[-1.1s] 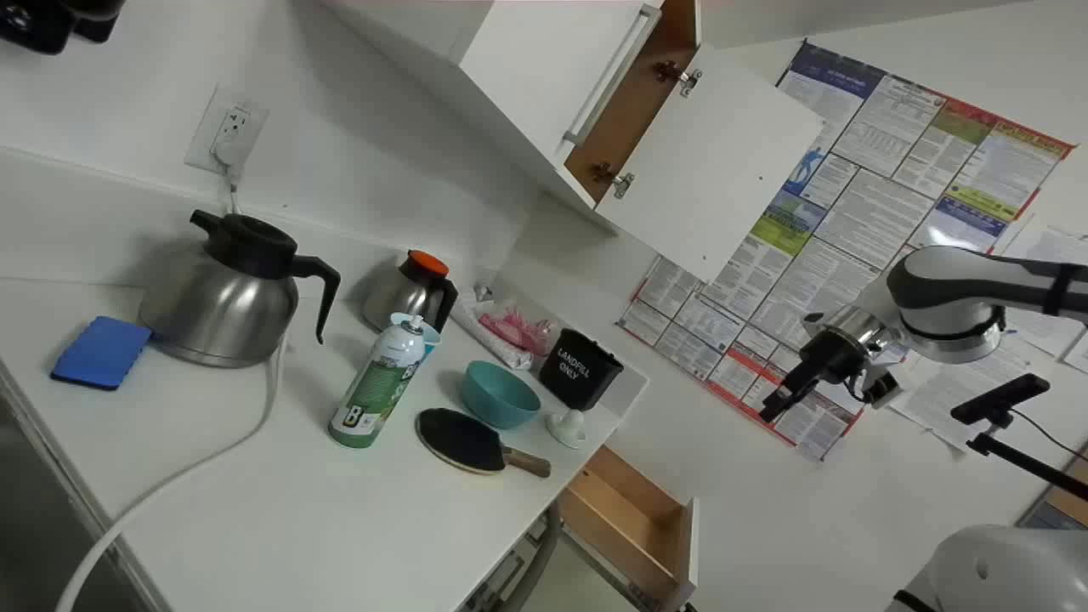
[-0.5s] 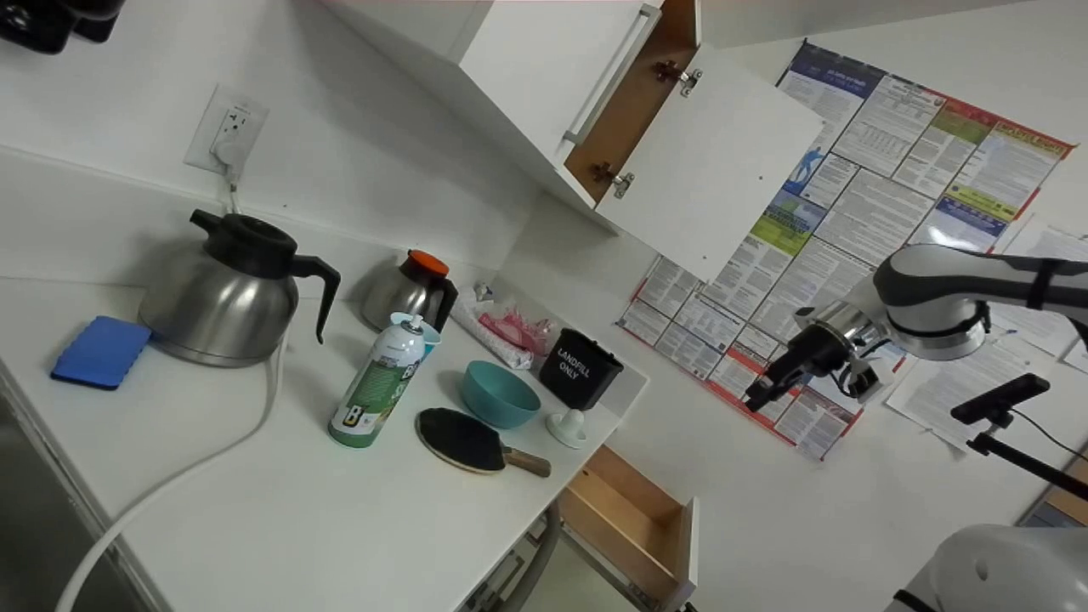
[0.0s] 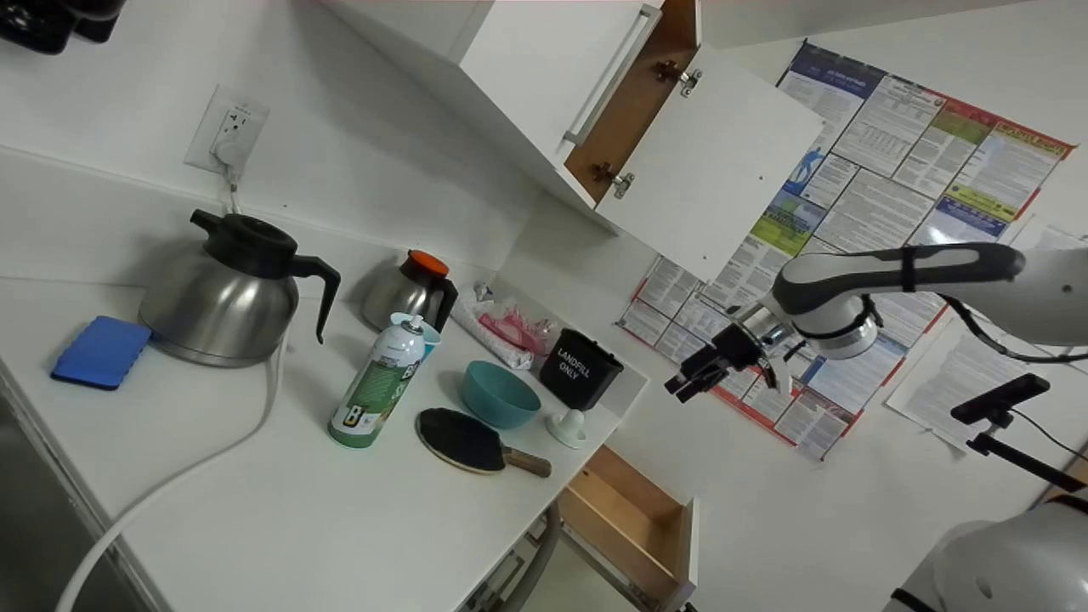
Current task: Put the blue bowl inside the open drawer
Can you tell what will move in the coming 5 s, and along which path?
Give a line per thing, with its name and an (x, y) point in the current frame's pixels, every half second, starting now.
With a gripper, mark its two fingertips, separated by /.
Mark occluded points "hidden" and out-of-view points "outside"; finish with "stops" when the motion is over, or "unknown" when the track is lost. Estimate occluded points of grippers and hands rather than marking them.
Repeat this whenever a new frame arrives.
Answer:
blue bowl: (500, 396) (500, 396) (500, 396) (500, 396) (500, 396) (500, 396) (500, 396) (523, 389) (550, 381) (577, 375) (606, 392)
gripper: (678, 397)/(668, 389) (618, 387)/(599, 379) (589, 390)/(568, 379) (583, 392)/(562, 382) (561, 395)/(539, 386) (545, 400)/(526, 395) (534, 397)/(528, 395) (530, 394)/(529, 394) (551, 372)/(551, 372) (601, 381)/(600, 380) (656, 403)/(656, 403)

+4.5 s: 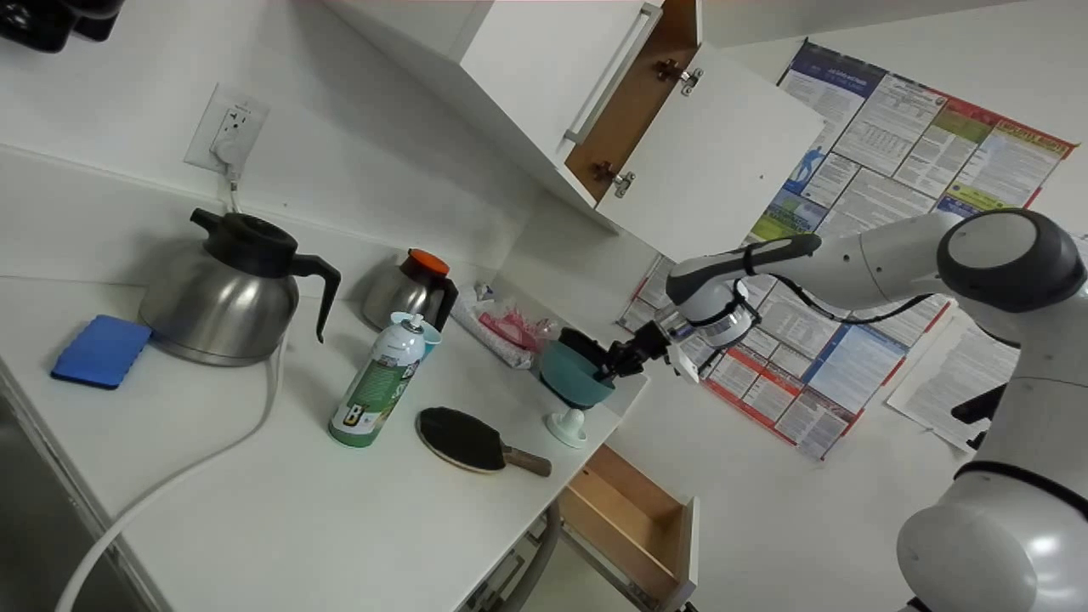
blue bowl: (575, 374) (604, 391) (634, 408) (650, 419) (652, 433) (651, 454) (642, 469) (633, 482) (624, 496) (617, 502) (610, 508)
gripper: (597, 379)/(596, 379) (654, 402)/(653, 402) (662, 411)/(662, 411) (661, 413)/(661, 413) (670, 423)/(670, 423) (659, 442)/(658, 442) (656, 446)/(656, 446) (637, 463)/(637, 464) (629, 481)/(629, 481) (622, 491)/(621, 492) (618, 488)/(616, 491)

